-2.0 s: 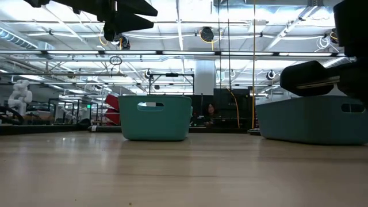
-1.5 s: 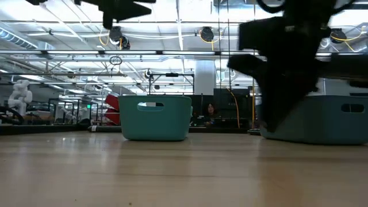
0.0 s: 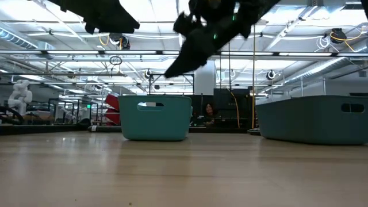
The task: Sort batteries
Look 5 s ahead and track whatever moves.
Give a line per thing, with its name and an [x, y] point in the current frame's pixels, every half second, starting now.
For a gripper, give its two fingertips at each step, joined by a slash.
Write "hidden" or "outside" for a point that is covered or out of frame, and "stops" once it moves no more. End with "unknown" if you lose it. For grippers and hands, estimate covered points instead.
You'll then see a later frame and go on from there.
robot's left gripper: [135, 31]/[140, 26] [137, 27]/[142, 19] [140, 26]/[144, 15] stops
robot's right gripper: [165, 74]/[165, 76] [212, 43]/[207, 48] [284, 45]/[270, 52] [343, 51]/[322, 59] outside outside outside outside outside outside outside

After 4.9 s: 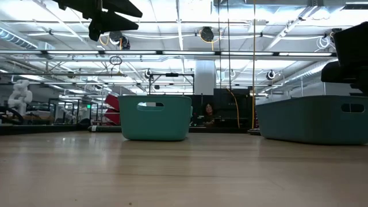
black and copper battery: hidden hidden hidden [270, 132] [251, 103] [183, 17] [158, 57] hidden hidden hidden hidden
robot's left gripper: [139, 27]/[143, 15] [142, 15]/[146, 2] [141, 13]/[145, 2] [141, 8]/outside [140, 9]/outside [140, 2]/outside [141, 5]/outside [141, 8]/outside [122, 12]/outside [118, 18]/[117, 5] [121, 8]/outside
robot's right gripper: outside outside outside [272, 120]/[272, 120] [246, 101]/[246, 101] [182, 9]/[182, 9] [157, 49]/[158, 50] [146, 64]/[151, 68] [204, 58]/[201, 64] [284, 98]/[271, 104] [320, 85]/[302, 96]

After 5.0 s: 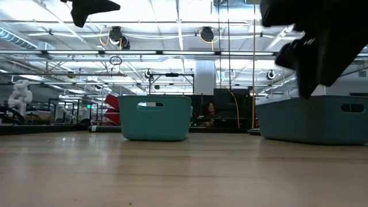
black and copper battery: hidden hidden hidden hidden hidden [300, 60] [245, 25] [177, 7] [156, 46] hidden hidden
robot's left gripper: [121, 8]/outside [123, 1]/outside [123, 1]/outside outside [123, 0]/outside outside outside outside outside outside outside
robot's right gripper: [320, 85]/[302, 96] outside outside outside outside [327, 81]/[327, 81] [235, 12]/[235, 13] outside [155, 36]/[155, 36] [157, 50]/[161, 57] [164, 32]/[165, 41]

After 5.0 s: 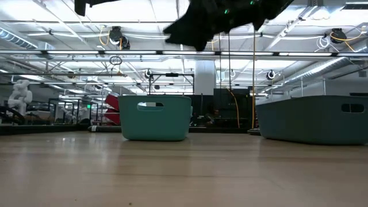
robot's left gripper: outside outside outside outside [116, 7]/outside [107, 27]/[106, 15] [99, 38]/[96, 27] [92, 42]/[86, 31] [79, 42]/[69, 30] [84, 51]/[82, 41] [84, 55]/[84, 44]
robot's right gripper: [164, 32]/[165, 41] outside outside outside [287, 3]/[275, 16] [292, 7]/[282, 20] [300, 8]/[289, 21] [299, 12]/[289, 26] [296, 18]/[288, 30] [296, 4]/[289, 15] [293, 9]/[288, 18]

